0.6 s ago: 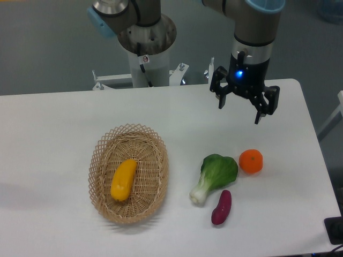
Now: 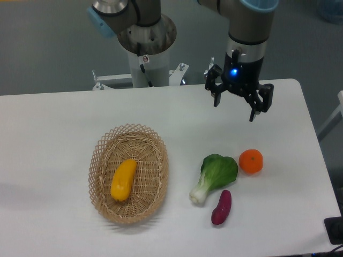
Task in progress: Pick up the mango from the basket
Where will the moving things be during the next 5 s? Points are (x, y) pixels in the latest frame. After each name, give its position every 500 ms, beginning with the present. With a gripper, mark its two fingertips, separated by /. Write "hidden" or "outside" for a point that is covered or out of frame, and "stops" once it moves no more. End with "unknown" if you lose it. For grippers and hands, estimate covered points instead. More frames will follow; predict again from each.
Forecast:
yellow mango: (124, 180) (124, 180) (124, 180) (124, 180) (124, 180) (124, 180) (124, 180) (124, 180) (125, 180) (144, 175) (186, 163)
gripper: (251, 119)/(218, 105) (226, 123)/(192, 113) (189, 139)/(155, 131) (175, 145)/(143, 135) (146, 163)/(117, 155) (135, 180)/(108, 173) (137, 185)/(110, 178) (135, 186)/(112, 179) (130, 185)/(117, 182) (142, 182)/(128, 178) (194, 168)/(179, 165)

